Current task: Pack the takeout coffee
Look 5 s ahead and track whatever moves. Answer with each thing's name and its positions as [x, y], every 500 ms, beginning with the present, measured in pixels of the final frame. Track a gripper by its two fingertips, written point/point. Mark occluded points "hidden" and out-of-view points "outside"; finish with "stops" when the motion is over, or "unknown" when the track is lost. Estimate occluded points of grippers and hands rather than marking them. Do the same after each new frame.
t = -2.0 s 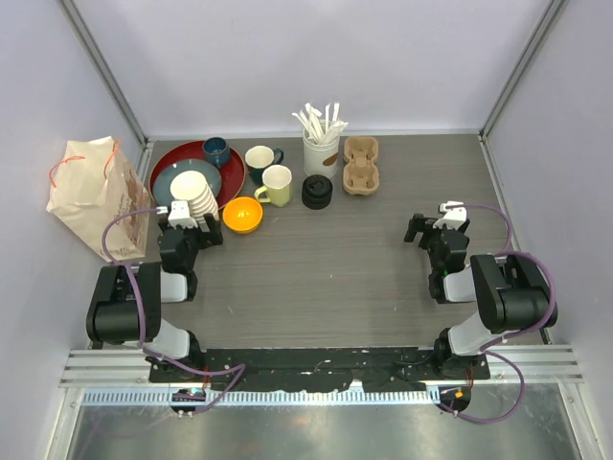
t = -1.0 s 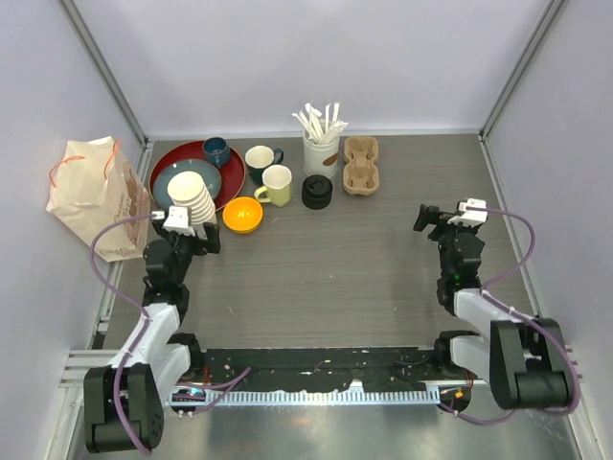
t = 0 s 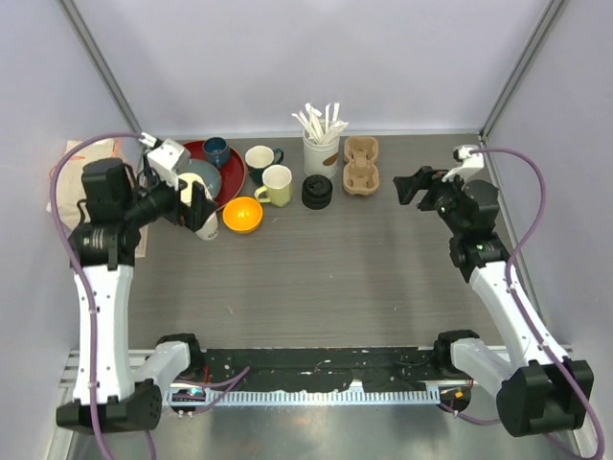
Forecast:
white paper cup: [193, 197] [193, 197] [193, 197] [193, 196] [193, 194] [193, 177] [236, 176] [320, 224] [327, 225] stops
robot's left gripper: [189, 185]/[218, 203] [201, 178]/[217, 186] [203, 183]/[212, 188] [203, 191]/[205, 192] [201, 188]/[201, 188] [188, 164]/[188, 164] [243, 178]/[243, 178] [327, 225]/[328, 226] [333, 235]/[333, 235] [327, 202]/[338, 232] [194, 168]/[220, 183]
robot's right gripper: [396, 179]/[422, 178] [368, 203]/[396, 198] [370, 204]/[398, 199] [372, 203]/[400, 199] [372, 204]/[401, 199] [369, 205]/[398, 200] [371, 197]/[401, 193] [402, 194]/[434, 198] [400, 196]/[432, 198] [398, 198]/[430, 198] [392, 202]/[422, 201]

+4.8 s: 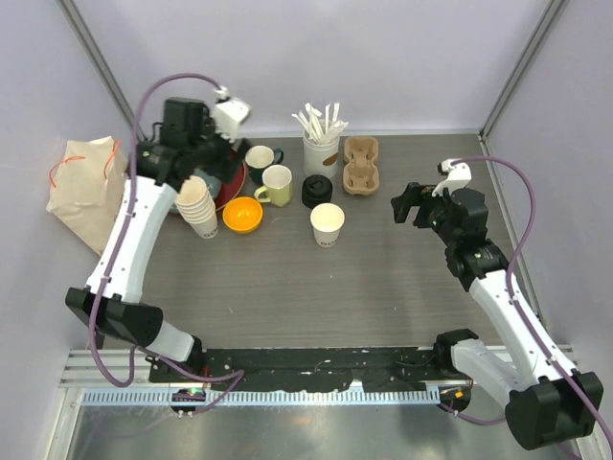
white paper cup: [327, 225] [327, 225] [327, 225] [327, 225] [327, 225] [327, 225] [327, 225] [327, 225] [343, 222] [360, 230] [363, 226]
white paper cup: [194, 201] [194, 201] [194, 200] [193, 199] hidden hidden [249, 210] [264, 228] [280, 235] [290, 237] [292, 231]
robot's left gripper: [217, 151]/[242, 170] [198, 190]/[216, 199] [204, 195]/[207, 197] [200, 192]/[200, 192] [196, 192]/[196, 192] [200, 159]/[200, 159] [261, 220]/[261, 220] [268, 229]/[268, 230] [284, 238]/[284, 238] [298, 246]/[298, 246] [298, 240]/[298, 240]
robot's right gripper: [394, 200]/[425, 199] [391, 203]/[421, 202] [391, 203]/[421, 202] [391, 203]/[421, 202] [391, 204]/[421, 203] [388, 203]/[416, 203] [342, 210]/[366, 205] [333, 211]/[349, 208] [355, 210]/[355, 210] [383, 223]/[383, 223] [380, 219]/[380, 219]

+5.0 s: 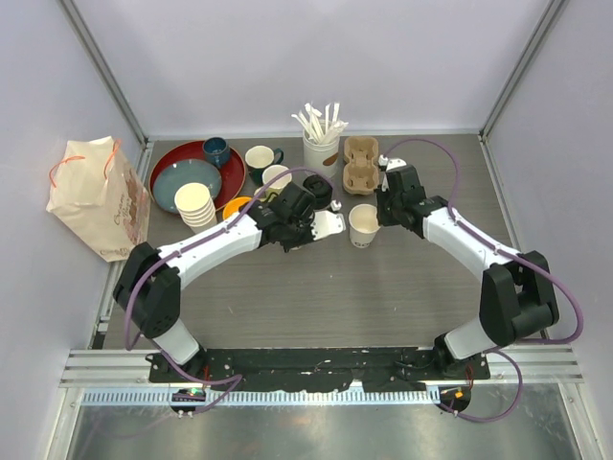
black cup lid: [317, 188] [317, 188] [317, 188] [317, 188] [317, 188] [317, 187] [317, 187] [320, 186] [319, 183] [301, 205] [293, 212]
robot's left gripper: [299, 239]/[299, 239] [299, 229]/[300, 230] [293, 205]/[301, 226] [234, 188]/[260, 205] [234, 198]/[260, 214] [234, 198]/[260, 214] [234, 199]/[259, 216] [235, 201]/[259, 217] [234, 202]/[260, 213] [227, 207]/[249, 205] [228, 207]/[251, 205]
robot's right gripper: [379, 217]/[380, 217] [376, 208]/[379, 208] [362, 188]/[380, 184] [307, 177]/[321, 168] [306, 190]/[313, 183] [306, 192]/[311, 187] [308, 190]/[309, 189] [312, 184]/[313, 183] [309, 184]/[309, 184] [284, 214]/[284, 214] [286, 217]/[286, 216]

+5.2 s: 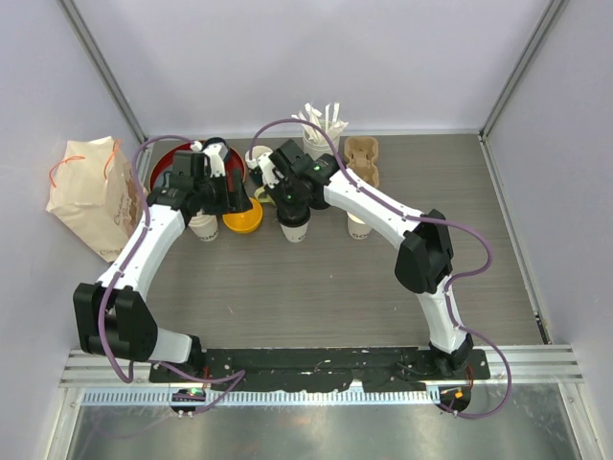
robot's left gripper: [229, 207]/[251, 205] [230, 206]/[252, 204] [231, 207]/[253, 205] [233, 207]/[254, 206] [254, 206]/[265, 206] [266, 212]/[276, 210] [270, 215]/[280, 213] [272, 217]/[281, 215] [277, 216]/[281, 215] stops
robot's right gripper: [284, 216]/[284, 216] [283, 216]/[284, 216] [282, 219]/[286, 214] [276, 222]/[287, 211] [312, 191]/[319, 189] [308, 201]/[314, 199] [308, 208]/[314, 206] [309, 208]/[312, 208] stops

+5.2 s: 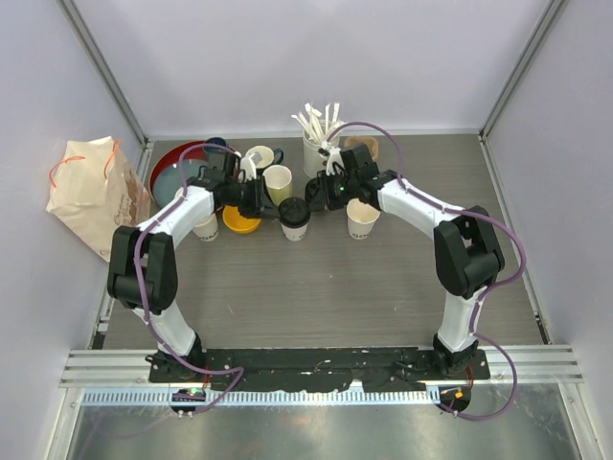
robot's left gripper: [275, 217]/[280, 215] [273, 212]/[279, 211] [271, 208]/[279, 207] [267, 209]/[277, 207] [266, 208]/[276, 206] [267, 210]/[275, 209] [269, 210]/[275, 209] [269, 210]/[273, 209] [274, 211]/[276, 211] [277, 211]/[277, 211] [269, 211]/[276, 210]
robot's right gripper: [309, 211]/[311, 210] [308, 212]/[312, 211] [299, 208]/[318, 199] [294, 212]/[293, 184] [294, 226]/[287, 200] [288, 225]/[282, 198] [287, 227]/[282, 203] [287, 228]/[284, 205] stops

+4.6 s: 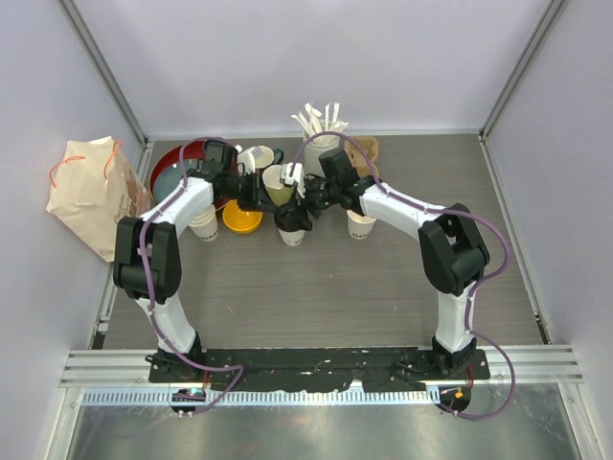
white paper cup: [291, 225] [290, 225] [285, 222] [281, 218] [279, 217] [280, 211] [280, 215] [280, 219] stops
black cup lid: [291, 217] [289, 217] [284, 213] [280, 210] [278, 211] [279, 204] [279, 207] [279, 211] stops
robot's left gripper: [277, 211]/[277, 211] [267, 211]/[275, 210] [251, 199]/[262, 198] [249, 198]/[261, 197] [249, 199]/[262, 198] [249, 201]/[263, 199] [253, 208]/[267, 206] [263, 217]/[275, 215] stops
robot's right gripper: [286, 229]/[289, 207] [284, 227]/[289, 205] [275, 222]/[282, 200] [272, 220]/[281, 196] [273, 224]/[283, 200] [272, 216]/[284, 191] [273, 224]/[283, 202] [272, 226]/[281, 204] [273, 225]/[283, 203] [274, 223]/[284, 201] [277, 209]/[290, 186]

